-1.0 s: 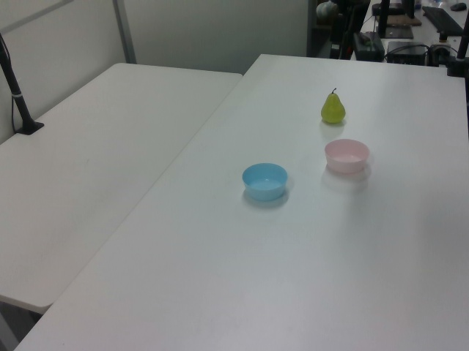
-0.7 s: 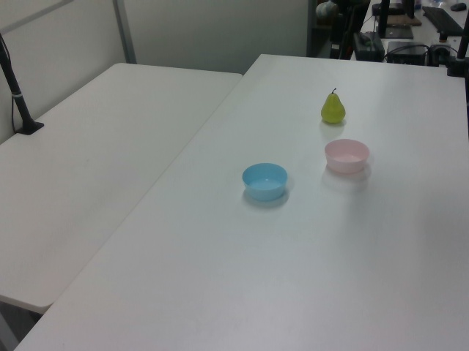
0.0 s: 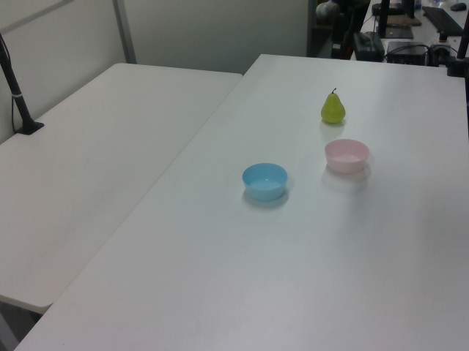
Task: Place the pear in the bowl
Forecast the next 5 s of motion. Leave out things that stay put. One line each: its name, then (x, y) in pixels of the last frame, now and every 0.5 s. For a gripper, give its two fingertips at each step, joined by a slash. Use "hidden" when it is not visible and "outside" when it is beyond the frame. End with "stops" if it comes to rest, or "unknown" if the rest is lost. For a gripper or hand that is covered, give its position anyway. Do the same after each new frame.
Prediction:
green pear: (333, 109) (333, 109) (333, 109) (333, 109) (333, 109) (333, 107) (341, 88) (342, 78) (345, 96) (347, 128) (345, 147)
gripper: (341, 46)/(335, 58) (343, 46)/(349, 59) (342, 56)/(345, 71) (335, 85)/(336, 101) (331, 97)/(332, 112) (330, 102)/(331, 113) (337, 81)/(337, 91) (339, 67)/(336, 77) (342, 80)/(340, 90) (345, 124)/(344, 136) (340, 138)/(339, 152)

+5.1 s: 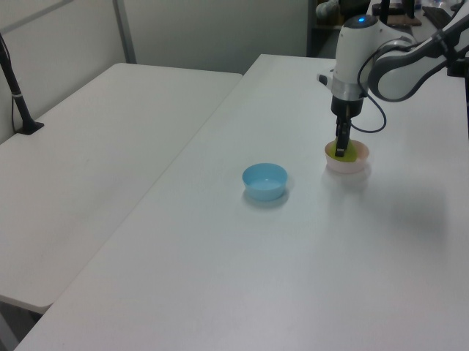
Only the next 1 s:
gripper: (340, 141)/(339, 155) (342, 133)/(340, 151) (341, 88)/(336, 107)

